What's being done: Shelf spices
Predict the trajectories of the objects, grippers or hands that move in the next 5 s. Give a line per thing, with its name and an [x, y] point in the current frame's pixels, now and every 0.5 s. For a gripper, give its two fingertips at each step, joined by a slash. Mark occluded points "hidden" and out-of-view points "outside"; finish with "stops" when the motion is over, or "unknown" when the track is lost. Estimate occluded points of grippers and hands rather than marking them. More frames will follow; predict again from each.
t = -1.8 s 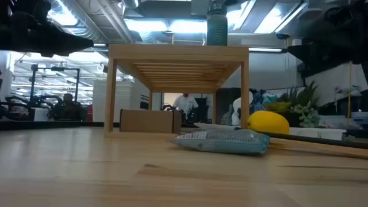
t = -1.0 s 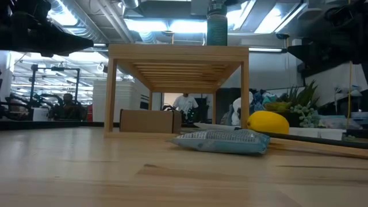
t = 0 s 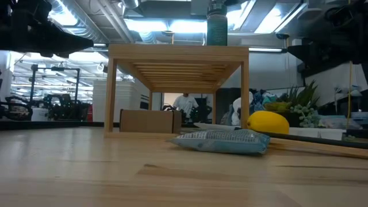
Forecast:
robot's left gripper: [93, 45]/[93, 45] [94, 30]/[94, 30] [95, 39]/[95, 39] [98, 44]/[98, 42] [106, 35]/[107, 27] [142, 22]/[145, 15] [183, 30]/[189, 26] [190, 35]/[196, 30] [192, 33]/[200, 23] [190, 38]/[203, 23] [207, 43]/[223, 29]

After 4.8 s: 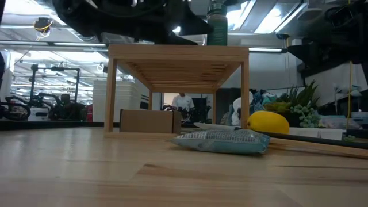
green oregano jar: [217, 26] [217, 26] [217, 26] [217, 27] [216, 27] [215, 29] [209, 31] [202, 33] [200, 35] stops
robot's left gripper: [199, 44]/[214, 30] [214, 46]/[231, 31] [214, 47]/[233, 30] [210, 50]/[230, 35] [203, 53]/[225, 41] [197, 51]/[220, 44] [187, 49]/[211, 46] [170, 44]/[196, 48] [163, 39]/[189, 44] [186, 40]/[210, 37] [190, 51]/[213, 44]

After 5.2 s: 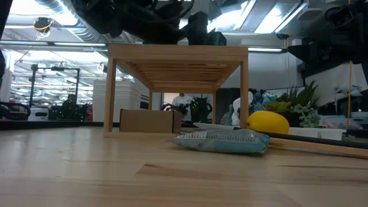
green oregano jar: [198, 36] [192, 37] [190, 38] [191, 27] hidden hidden [121, 0] [136, 51] [158, 94] [168, 101] [162, 102]
light blue snack packet: [221, 141] [221, 141] [221, 141] [221, 141] [221, 141] [221, 141] [221, 141] [221, 141] [226, 141] [237, 142] [241, 144]
robot's left gripper: [188, 58]/[212, 50] [174, 60]/[199, 56] [179, 56]/[193, 56] [183, 46]/[195, 46] outside outside [124, 8]/outside [130, 82]/[138, 72] [159, 122]/[171, 122] [167, 128]/[179, 130] [154, 142]/[165, 147]
robot's right gripper: [308, 36]/[288, 49] [308, 36]/[288, 49] [308, 35]/[288, 49] [308, 35]/[288, 49] [308, 36]/[288, 49] [308, 36]/[288, 49] [307, 28]/[288, 48] [308, 23]/[288, 44] [308, 25]/[288, 47] [310, 30]/[290, 51] [310, 30]/[290, 51]

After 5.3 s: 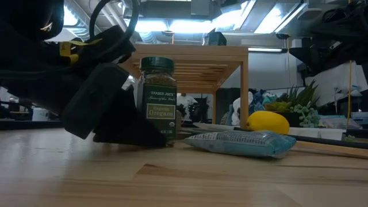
green oregano jar: [157, 102] [155, 102] [152, 102] [141, 101] stops
robot's left gripper: [154, 136]/[165, 141] [152, 132]/[163, 136] [148, 123]/[158, 127] [138, 103]/[145, 103] [138, 78]/[144, 73] [134, 10]/outside [148, 4]/outside [159, 22]/[169, 14] [168, 34]/[179, 28] [191, 43]/[202, 37] [191, 46]/[203, 40]
robot's right gripper: [310, 30]/[290, 51] [311, 29]/[290, 52] [311, 29]/[290, 51] [311, 29]/[290, 51] [309, 30]/[289, 52] [292, 36]/[283, 54] [282, 25]/[273, 41] [239, 34]/[238, 42] [229, 48]/[228, 57] [226, 43]/[224, 53] [228, 41]/[224, 54]

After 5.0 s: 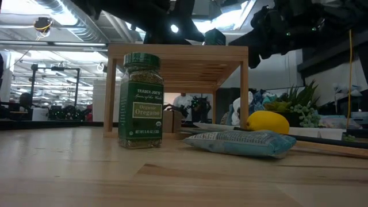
green black pepper tin: [215, 43] [209, 41] [208, 41] [208, 41] [208, 41] [207, 39] [207, 38] [208, 29] [224, 5] [251, 16] [277, 38]
robot's left gripper: [191, 46]/[203, 40] [190, 48]/[201, 43] [177, 44]/[188, 43] [178, 40]/[189, 38] [178, 39]/[189, 38] [178, 40]/[189, 38] [178, 40]/[189, 38] [164, 17]/[175, 17] outside outside outside
robot's right gripper: [228, 41]/[224, 54] [224, 47]/[220, 59] [224, 46]/[221, 57] [227, 42]/[226, 52] [222, 44]/[218, 53] [210, 52]/[204, 61] [205, 48]/[200, 55] [203, 39]/[199, 45] outside/[215, 1] outside [266, 14]/[252, 36]

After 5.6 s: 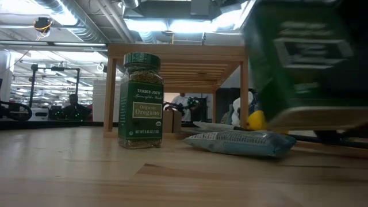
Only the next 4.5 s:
green black pepper tin: [309, 64] [321, 97] [328, 102] [335, 103] [340, 102] stops
robot's left gripper: outside outside outside outside outside [147, 30]/[159, 28] [183, 25]/[194, 19] [199, 40]/[211, 36] [199, 40]/[211, 36] [198, 47]/[204, 46]
robot's right gripper: [330, 76]/[299, 100] [348, 129]/[308, 135] outside/[296, 145] outside/[295, 53] outside outside [253, 1]/[243, 8] [257, 8]/[245, 14] [264, 5]/[247, 13] [264, 4]/[247, 13]

